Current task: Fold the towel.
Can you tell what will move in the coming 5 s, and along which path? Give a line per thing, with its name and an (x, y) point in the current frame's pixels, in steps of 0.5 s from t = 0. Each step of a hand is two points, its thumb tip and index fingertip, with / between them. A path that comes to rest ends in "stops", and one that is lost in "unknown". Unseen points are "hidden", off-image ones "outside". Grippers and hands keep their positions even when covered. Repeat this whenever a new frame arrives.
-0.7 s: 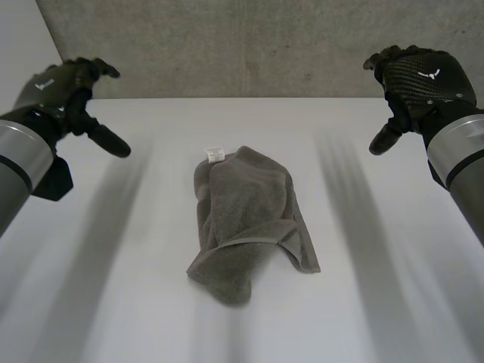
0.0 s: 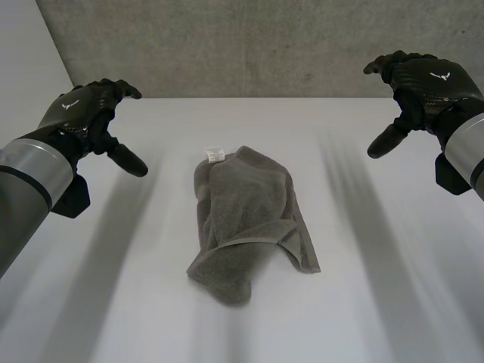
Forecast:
gray towel: (248, 223) (248, 223) (249, 223) (250, 223) (251, 190) (247, 134) (244, 199) (246, 202) (247, 202) (250, 202) (250, 205)
left black-gloved robot hand: (143, 172)/(139, 96) (161, 241)/(173, 176) (180, 278)/(195, 225) (196, 286)/(207, 248) (192, 214)/(203, 196) (170, 125)/(182, 105) (171, 235)/(182, 209) (164, 245)/(176, 214) (160, 237)/(167, 221) (153, 237)/(158, 220) (143, 228)/(149, 213)
right black-gloved robot hand: (372, 154)/(366, 71) (354, 218)/(340, 144) (322, 248)/(310, 194) (293, 250)/(288, 221) (311, 184)/(302, 166) (337, 101)/(325, 82) (343, 216)/(331, 196) (356, 221)/(346, 203) (360, 223)/(351, 205) (373, 223)/(361, 204) (382, 217)/(369, 197)

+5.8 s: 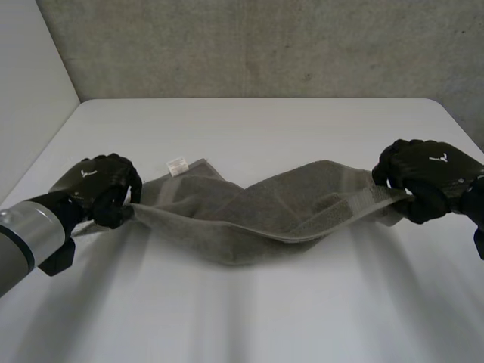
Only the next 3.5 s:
gray towel: (250, 210) (263, 103) (255, 120) (244, 170) (249, 192) (253, 217) stops
left black-gloved robot hand: (129, 213)/(135, 201) outside (124, 162)/(132, 147) (107, 154)/(114, 139) (113, 161)/(121, 147) (147, 183)/(159, 161) (146, 184)/(166, 137) (145, 184)/(170, 123)
right black-gloved robot hand: (396, 206)/(380, 186) outside (395, 154)/(387, 141) (422, 151)/(413, 136) (442, 150)/(434, 135) (419, 178)/(408, 156) (416, 184)/(402, 137) (414, 187)/(398, 125)

